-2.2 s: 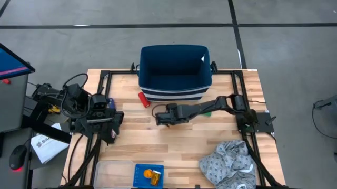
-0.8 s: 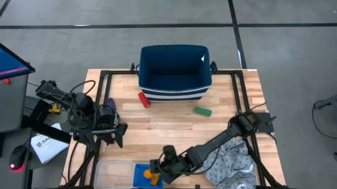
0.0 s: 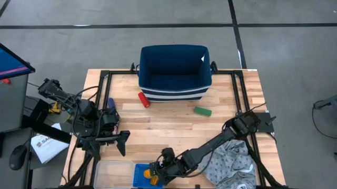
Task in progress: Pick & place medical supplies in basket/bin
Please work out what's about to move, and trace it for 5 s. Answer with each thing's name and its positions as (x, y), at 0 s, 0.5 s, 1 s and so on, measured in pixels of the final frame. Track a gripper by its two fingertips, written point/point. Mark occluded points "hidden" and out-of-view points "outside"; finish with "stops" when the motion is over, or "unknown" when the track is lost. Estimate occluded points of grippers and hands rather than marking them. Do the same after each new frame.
robot's left gripper: (123, 156)/(99, 159) (123, 156)/(99, 159) (123, 155)/(99, 159) (123, 156)/(100, 160) (128, 149)/(105, 156) (122, 133)/(97, 140) (125, 128)/(101, 136) (141, 111)/(124, 119) (150, 109)/(137, 115) stops
robot's right gripper: (154, 169)/(160, 168) (146, 173)/(154, 172) (145, 170)/(154, 169) (160, 162)/(169, 158) (188, 148)/(198, 144) (199, 132)/(209, 128) (200, 122)/(207, 115) (204, 117)/(210, 111) (204, 115)/(209, 107) (202, 118)/(205, 110) (201, 118)/(203, 114)

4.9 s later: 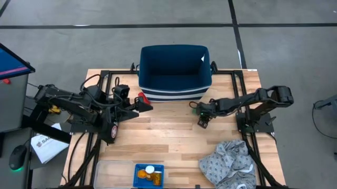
green bandage roll: (201, 112) (195, 124) (187, 133) (184, 134) (182, 132) (182, 132) (182, 131) (182, 131) (182, 131) (178, 134) (163, 143)
robot's left gripper: (152, 108)/(139, 114) (151, 111)/(136, 118) (155, 124)/(147, 132) (170, 130)/(167, 139) (177, 124)/(176, 132) (176, 126)/(173, 133) (175, 126)/(174, 132) (176, 125)/(176, 130) (176, 127)/(176, 129) (174, 130)/(174, 130) (162, 137)/(162, 137)
robot's right gripper: (201, 117)/(204, 112) (196, 129)/(198, 126) (189, 140)/(190, 138) (185, 139)/(185, 137) (183, 137)/(183, 134) (183, 137)/(183, 134) (182, 135)/(182, 133) (182, 135)/(182, 133) (181, 133)/(181, 131) (182, 135)/(181, 133) (182, 137)/(181, 131)

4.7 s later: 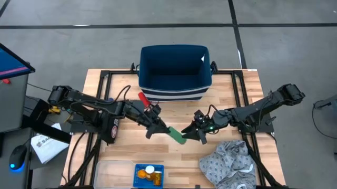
green bandage roll: (176, 135) (154, 149) (121, 172) (111, 171) (107, 169) stops
robot's left gripper: (170, 132)/(170, 132) (150, 145)/(150, 146) (113, 173)/(113, 173) (109, 170)/(109, 170) (106, 169)/(106, 169) (102, 169)/(104, 173) (100, 169)/(101, 177) (127, 137)/(126, 147) (132, 111)/(137, 119) (141, 107)/(144, 117) (141, 103)/(147, 111)
robot's right gripper: (182, 137)/(181, 132) (181, 134)/(181, 128) stops

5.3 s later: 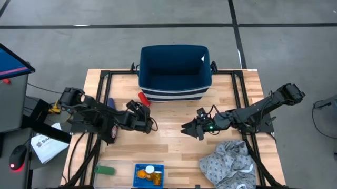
red bandage roll: (144, 100) (144, 100) (144, 100) (145, 99) (143, 102) (141, 106) (138, 115) (125, 154) (113, 172) (114, 170) (114, 165)
robot's left gripper: (143, 103)/(150, 110) (143, 103)/(149, 108) (143, 102)/(148, 107) (143, 103)/(147, 106) (145, 105)/(145, 105) (139, 104)/(139, 104) (133, 120)/(133, 120) (113, 157)/(113, 157) (103, 172)/(103, 172) (105, 170)/(105, 170) (104, 161)/(101, 169)
robot's right gripper: (181, 131)/(182, 127) (181, 133)/(182, 128) (183, 136)/(182, 131) (183, 137)/(182, 132) (183, 137)/(182, 132) (183, 137)/(182, 131) (181, 127)/(180, 122) (181, 118)/(179, 114) (181, 117)/(179, 113) (182, 119)/(179, 115) (182, 120)/(179, 116)

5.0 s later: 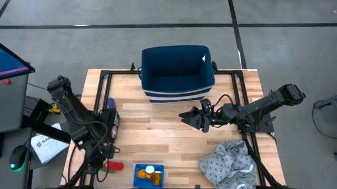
robot's left gripper: (104, 161)/(101, 169) (118, 143)/(117, 150) (127, 98)/(131, 103) (117, 85)/(125, 85) (111, 97)/(118, 95) (108, 102)/(116, 100) (108, 101)/(117, 99) (106, 101)/(113, 100) (108, 101)/(113, 100) (110, 97)/(112, 97) (111, 88)/(113, 87)
robot's right gripper: (182, 120)/(179, 116) (181, 120)/(179, 115) (181, 116)/(178, 112) (180, 112)/(178, 111) (180, 106)/(179, 107) (179, 95)/(178, 96) (177, 97)/(177, 97) stops

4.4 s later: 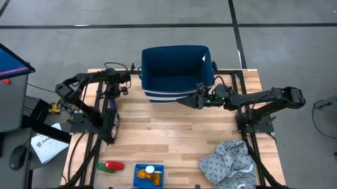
blue bandage roll: (112, 105) (115, 109) (118, 112) (121, 115) (118, 138) (116, 160) (117, 174) (122, 174) (127, 174) stops
robot's left gripper: (110, 99)/(112, 98) (111, 91)/(113, 90) (120, 82)/(121, 81) (124, 109)/(124, 109) (124, 136)/(124, 137) (121, 166)/(122, 168) (123, 169)/(123, 171) (123, 167)/(124, 173) (120, 160)/(120, 166) (132, 146)/(129, 151) (135, 127)/(132, 133)
robot's right gripper: (178, 101)/(176, 100) (178, 100)/(176, 98) (180, 93)/(178, 92) (181, 97)/(180, 94) (181, 99)/(180, 97) (182, 110)/(180, 107) (181, 111)/(180, 108) (181, 111)/(180, 108) (181, 112)/(180, 108) (182, 114)/(180, 110) (190, 124)/(186, 119)

